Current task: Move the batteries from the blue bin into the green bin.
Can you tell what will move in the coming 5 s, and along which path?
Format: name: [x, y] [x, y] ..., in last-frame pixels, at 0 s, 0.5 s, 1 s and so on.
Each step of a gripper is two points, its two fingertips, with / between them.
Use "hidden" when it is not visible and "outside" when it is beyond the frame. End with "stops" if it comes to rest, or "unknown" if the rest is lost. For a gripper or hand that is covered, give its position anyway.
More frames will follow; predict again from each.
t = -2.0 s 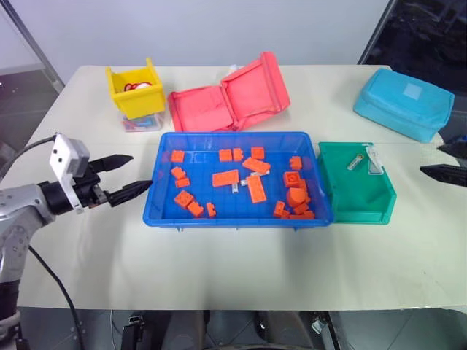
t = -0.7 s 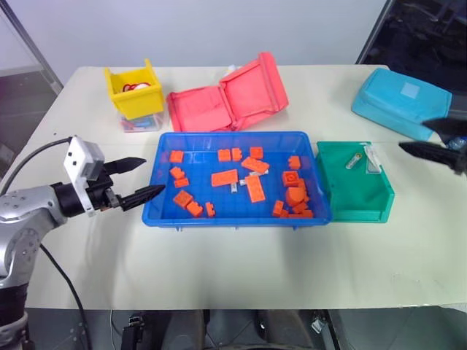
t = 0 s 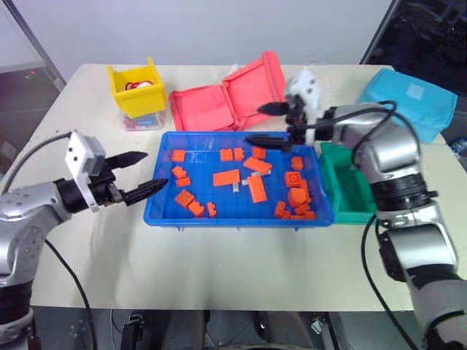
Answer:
long orange brick: [225, 178] [225, 178] [225, 178] [224, 179] [223, 181] [223, 181] [221, 182] [202, 166] [198, 172] stops
left gripper: [148, 154]/[169, 180] [153, 164]/[174, 191] [153, 163]/[174, 189] [150, 160]/[173, 186] [148, 158]/[172, 183] [147, 157]/[172, 182] [147, 157]/[171, 182] [146, 155]/[171, 181] [147, 155]/[172, 179] [151, 156]/[175, 181] [152, 154]/[176, 180]
right gripper: [257, 110]/[244, 139] [228, 152]/[220, 179] [219, 162]/[213, 190] [217, 165]/[214, 187] [214, 166]/[212, 182] [215, 174]/[213, 188] [217, 175]/[215, 190] [199, 157]/[197, 173] [192, 141]/[185, 171] [222, 149]/[219, 177] [227, 165]/[226, 191]

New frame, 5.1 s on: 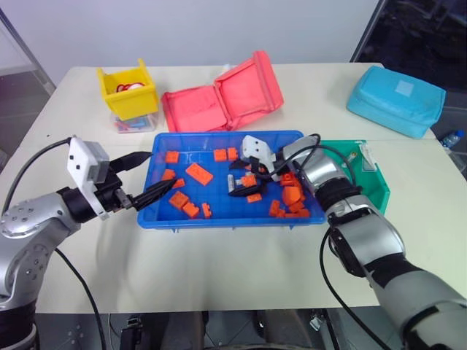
silver battery: [231, 184] [231, 184] [231, 174] [257, 137] [336, 141] [341, 165] [347, 188] hidden hidden hidden hidden
silver battery: [255, 173] hidden hidden [260, 173] [260, 173] [260, 173] [260, 173] [265, 174] stops
long orange brick: [199, 174] [199, 174] [200, 173] [204, 173] [204, 173] [204, 173] [204, 173] [209, 172] stops
long orange brick: [252, 189] [253, 186] [253, 185] [257, 186] stops
long orange brick: [252, 166] hidden hidden [257, 163] [257, 163] [257, 163] [257, 163] [261, 163] stops
left gripper: [153, 154]/[177, 179] [152, 156]/[176, 181] [153, 156]/[177, 181] [161, 155]/[184, 181] [178, 156]/[198, 184] [176, 155]/[195, 183] [173, 155]/[193, 182] [169, 152]/[189, 179] stops
right gripper: [228, 168]/[228, 194] [229, 174]/[228, 192] [230, 164]/[228, 183] [258, 126]/[252, 149] [336, 131]/[328, 153] [330, 117]/[318, 142] [324, 104]/[308, 131] [292, 135]/[272, 156] [277, 162]/[255, 183] [271, 171]/[252, 189] [265, 174]/[252, 189]

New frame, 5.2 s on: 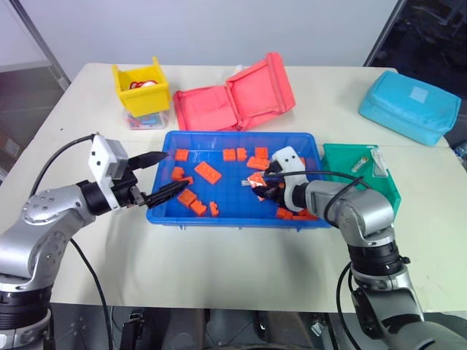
silver battery: hidden hidden hidden [347, 193] hidden hidden hidden [348, 193] [352, 196] [360, 200] hidden
silver battery: [251, 182] [249, 182] [249, 182] [249, 182] [249, 182] [248, 183] [252, 166] [302, 154] [336, 166] [339, 177] hidden
long orange brick: [260, 186] [255, 147] [234, 169] [233, 172] [232, 172] [232, 172] [233, 171] [235, 171] stops
left gripper: [169, 154]/[189, 182] [169, 154]/[189, 182] [170, 154]/[191, 182] [170, 154]/[191, 182] [171, 162]/[190, 191] [171, 167]/[191, 198] [174, 164]/[193, 196] [188, 159]/[203, 191] [196, 158]/[208, 190] stops
right gripper: [263, 176]/[252, 190] [259, 141]/[248, 153] [243, 152]/[230, 160] [252, 142]/[239, 171] [250, 165]/[240, 192] [247, 176]/[240, 198] [252, 161]/[246, 173] [304, 151]/[298, 158] [352, 154]/[341, 169] [336, 148]/[318, 169] [280, 147]/[258, 165]

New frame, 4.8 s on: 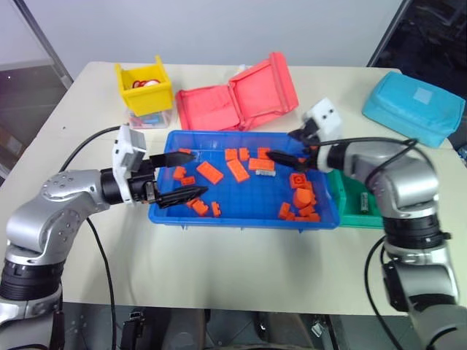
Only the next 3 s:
silver battery: [266, 173] [265, 173] [264, 173] [270, 165] [285, 145] [299, 126] [327, 132]
square orange brick: [263, 153] [263, 153] [263, 153] [268, 154] [278, 155] [289, 156] [293, 157]
left gripper: [196, 156]/[209, 188] [192, 157]/[207, 189] [188, 158]/[204, 189] [189, 159]/[206, 189] [193, 154]/[209, 185] [197, 149]/[213, 181] [208, 146]/[220, 178]
right gripper: [287, 133]/[266, 153] [278, 153]/[257, 171] [275, 162]/[255, 180] [280, 159]/[263, 175] [295, 144]/[282, 156] [309, 128]/[302, 137] [334, 135]/[328, 141]

